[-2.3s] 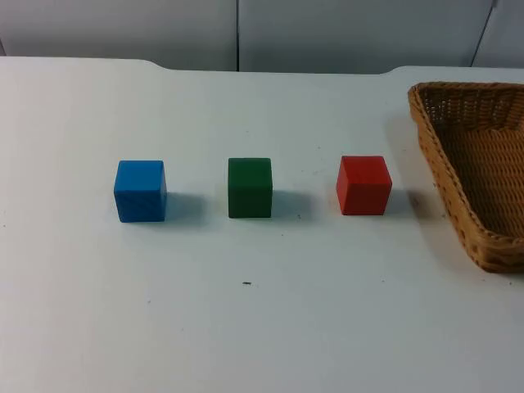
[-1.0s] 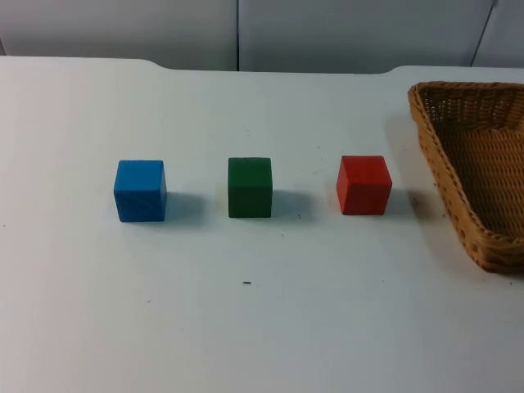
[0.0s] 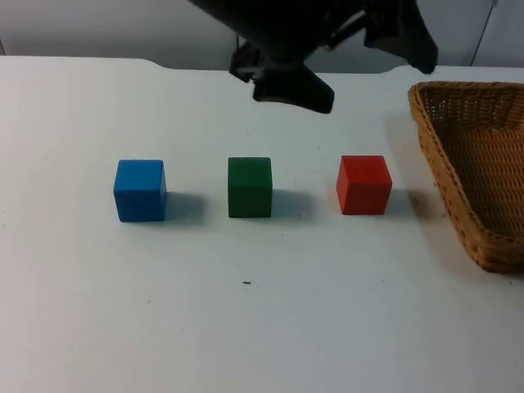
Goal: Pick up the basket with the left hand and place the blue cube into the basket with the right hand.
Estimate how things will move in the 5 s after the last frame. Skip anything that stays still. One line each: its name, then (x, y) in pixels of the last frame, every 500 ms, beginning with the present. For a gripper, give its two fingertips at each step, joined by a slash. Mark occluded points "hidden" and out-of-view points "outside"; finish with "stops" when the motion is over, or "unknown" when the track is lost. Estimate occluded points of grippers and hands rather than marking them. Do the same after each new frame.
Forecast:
wicker basket: (490, 170) (490, 170) (490, 170) (490, 170) (490, 170) (496, 167) (505, 162) (506, 129) (464, 90) (336, 91) (179, 93)
robot's left gripper: (347, 110)/(427, 79) (406, 177)/(488, 155) (421, 234)/(503, 215) (429, 239)/(510, 218) (444, 244)/outside (470, 238)/(502, 228) (485, 227)/(497, 222) (486, 169)/(498, 164) (425, 144)/(438, 139) (233, 119)/(245, 113) (57, 148)/(69, 142)

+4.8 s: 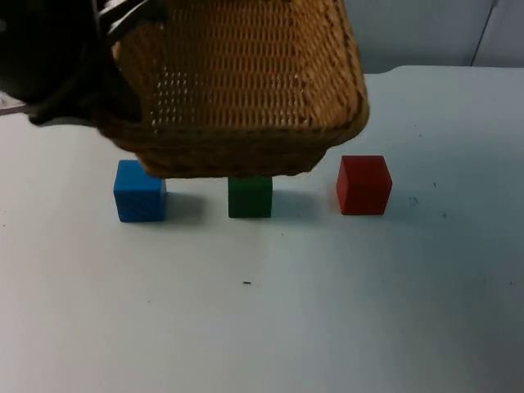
wicker basket: (235, 75) (116, 115) (61, 137) (50, 152) (35, 180) (20, 121) (22, 133) (19, 134) (16, 135) stops
robot's left gripper: (117, 117)/(130, 111) outside outside outside outside outside outside outside stops
robot's right gripper: outside outside outside outside (185, 18)/outside (126, 80)/(183, 45) (115, 160)/(167, 122) (118, 189)/(167, 151) (115, 195)/(164, 158) (117, 202)/(162, 164) (127, 222)/(163, 188)

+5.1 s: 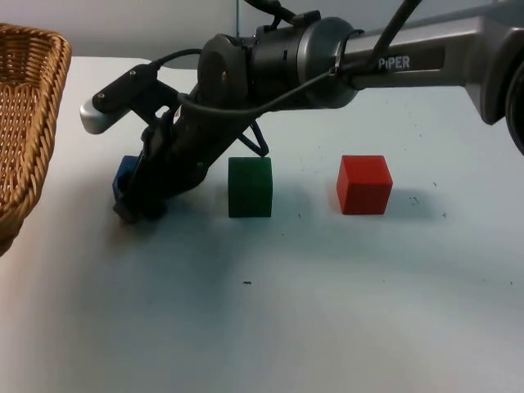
wicker basket: (15, 133) (15, 132) (16, 126) (20, 124) (27, 129) (39, 144) (41, 147) (46, 151) (59, 159) (71, 167) (70, 172)
blue cube: (140, 188) (140, 175) (151, 126) (82, 48) (41, 1) hidden hidden hidden hidden (55, 155) (57, 161)
robot's right gripper: (128, 216)/(159, 187) (130, 211)/(156, 186) (144, 156)/(175, 133) (135, 18)/outside outside/(12, 6) outside/(16, 88) outside/(21, 107) outside/(25, 60) outside outside outside

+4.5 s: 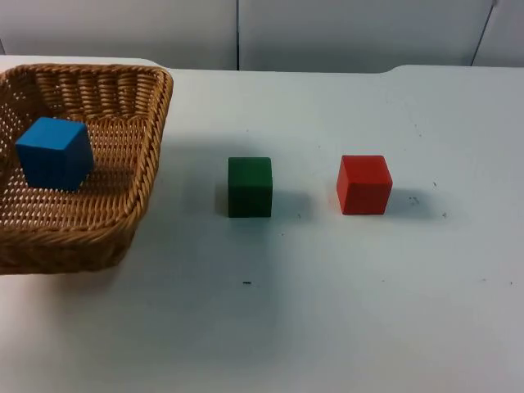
wicker basket: (71, 167) (70, 172) (67, 175) (64, 180) (63, 184) stops
blue cube: (55, 155) (57, 161) (54, 166) (50, 171) stops
robot's right gripper: outside outside outside outside outside outside outside outside outside (486, 80)/(514, 3) outside

